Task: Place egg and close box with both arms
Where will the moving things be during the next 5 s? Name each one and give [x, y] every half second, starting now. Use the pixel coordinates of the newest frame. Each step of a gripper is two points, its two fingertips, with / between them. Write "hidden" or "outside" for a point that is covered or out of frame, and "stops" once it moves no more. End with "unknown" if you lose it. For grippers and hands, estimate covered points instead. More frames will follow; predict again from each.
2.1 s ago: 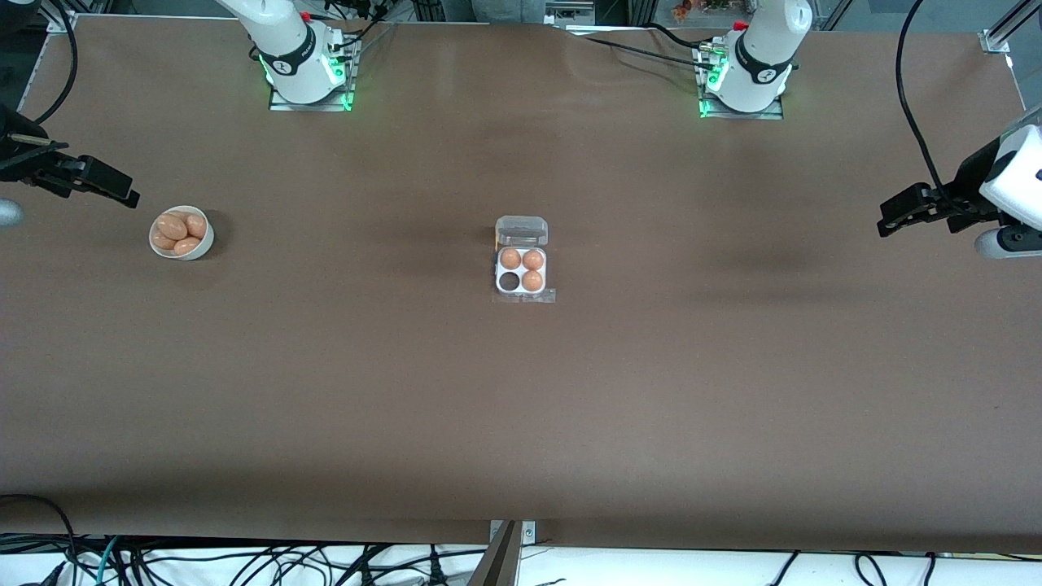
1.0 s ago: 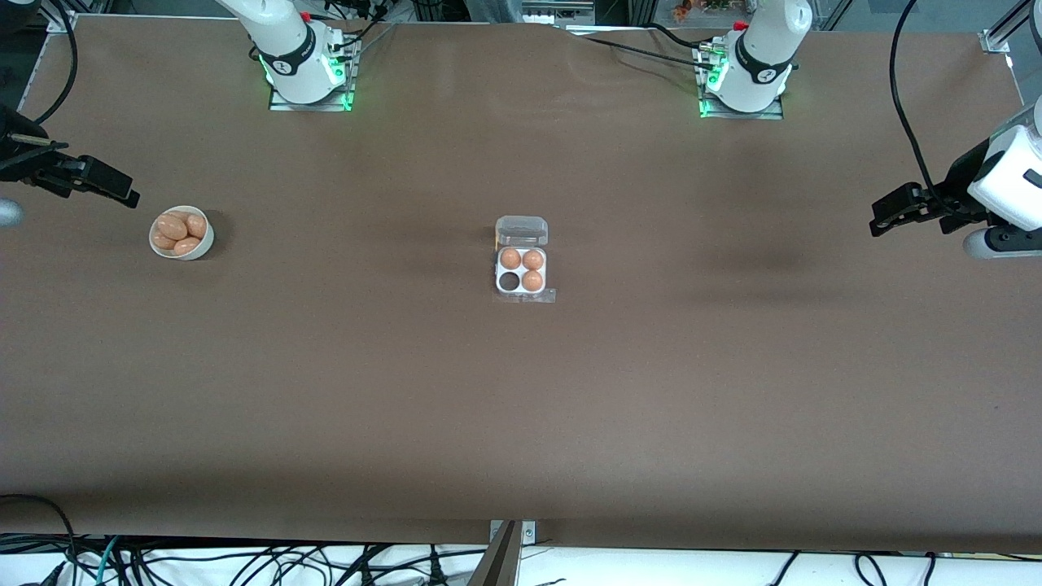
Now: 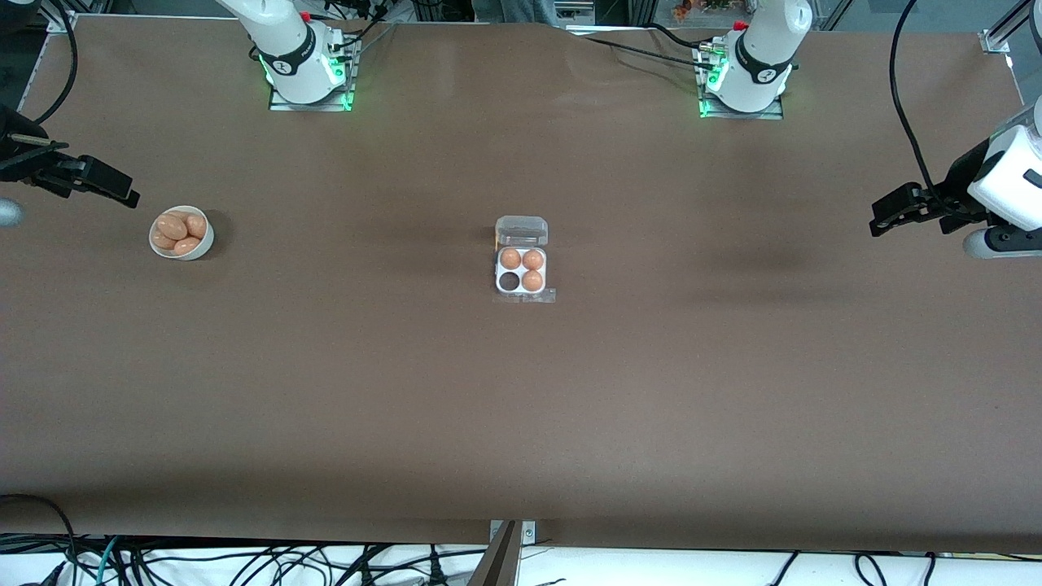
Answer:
robot's right gripper: [72, 192]/[133, 202] [73, 192]/[133, 202] [96, 214]/[152, 221] [120, 248]/[168, 246] [141, 248]/[181, 232] [150, 248]/[184, 226] [160, 244]/[187, 226] [165, 240]/[187, 224] stops

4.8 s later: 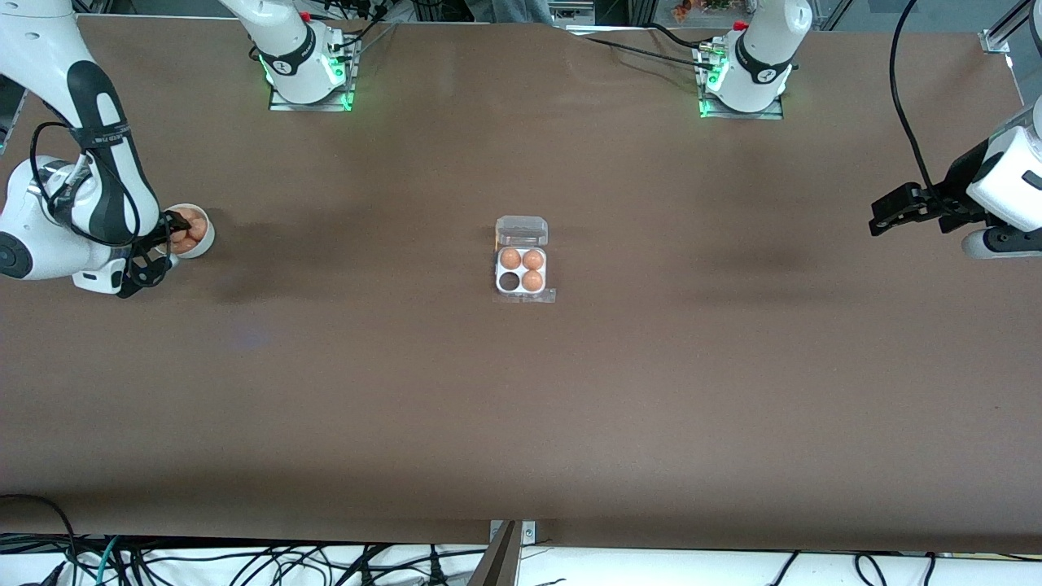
brown egg: [177, 234] [169, 241] [189, 259] [252, 290] [320, 310] [378, 315] [423, 310] [462, 303] [489, 296] [502, 287] [509, 279]
robot's right gripper: [171, 237]/[187, 225] [161, 235]/[177, 224] [172, 264]/[189, 251] [246, 292]/[261, 278] [318, 321]/[331, 306] [383, 326]/[394, 308] [426, 326]/[431, 303] [471, 316]/[475, 293] [490, 309]/[495, 287] [507, 299]/[511, 277] [514, 287]/[518, 265]

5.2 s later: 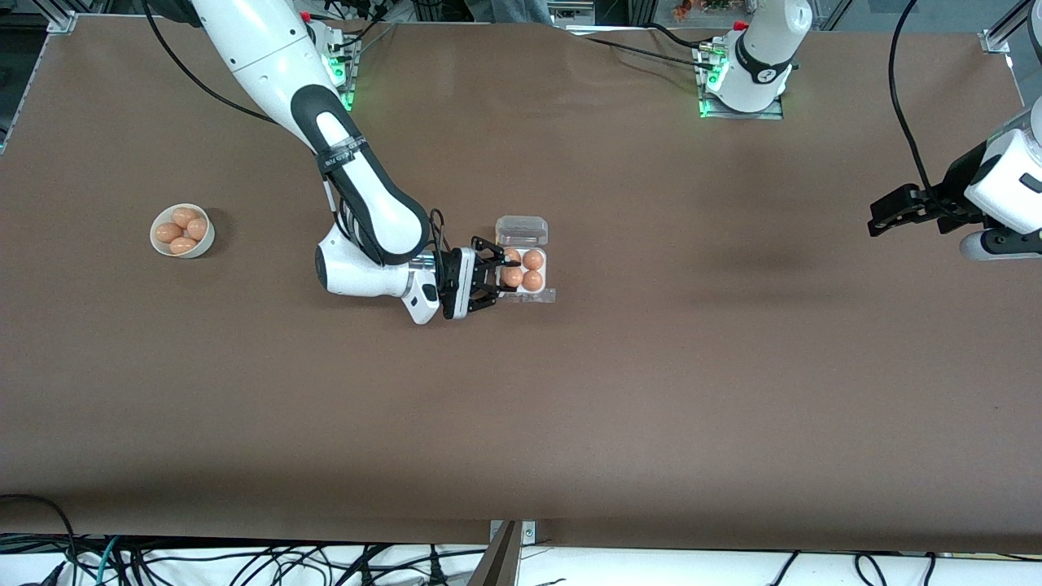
robot's left gripper: [874, 229]/[938, 226] [873, 230]/[938, 226] [873, 230]/[938, 226] [873, 230]/[937, 226] [873, 230]/[937, 227] [873, 230]/[937, 227] [872, 230]/[936, 227] [797, 218]/[848, 216] [693, 200]/[711, 198] [607, 184]/[608, 184] [554, 177]/[554, 177]
robot's right gripper: [515, 287]/[519, 264] [517, 276]/[521, 254] [519, 276]/[522, 254] [521, 284]/[524, 262] [520, 289]/[523, 267] [516, 300]/[523, 257] [456, 342]/[468, 296] [332, 330]/[361, 293] [228, 275]/[278, 267] [140, 240]/[198, 243] [79, 200]/[143, 207]

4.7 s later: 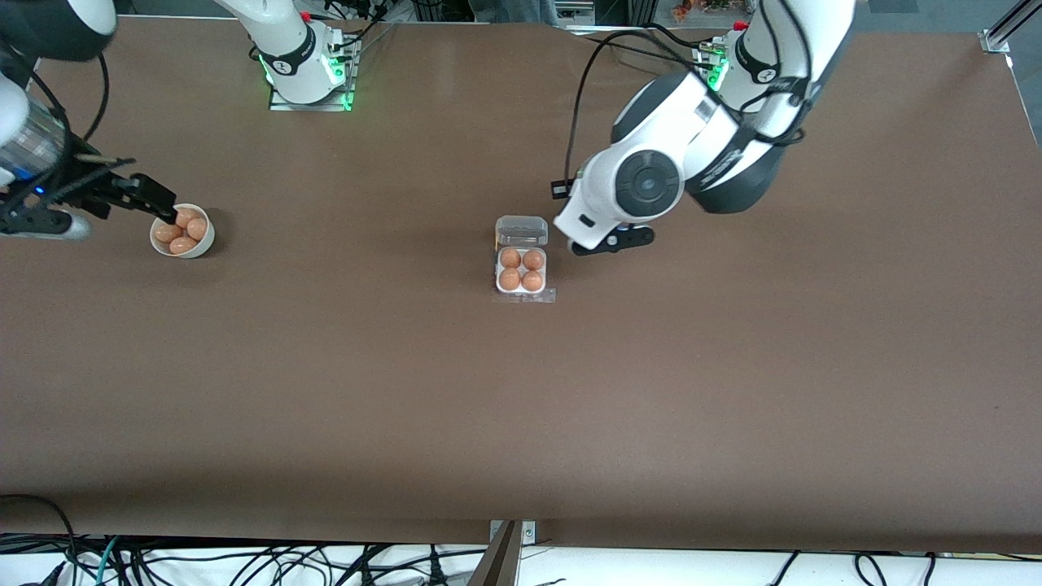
robot's left gripper: [581, 184]/[582, 184] [547, 179]/[548, 179] [532, 188]/[532, 188] [521, 201]/[521, 201] [519, 219]/[520, 219] [524, 239]/[526, 239] [547, 283]/[566, 279] [642, 315]/[695, 297] [790, 314]/[854, 298] [905, 268]/[981, 264] [911, 223]/[980, 223]
robot's right gripper: [110, 214]/[171, 219] [69, 199]/[132, 207] [85, 208]/[147, 216] stops

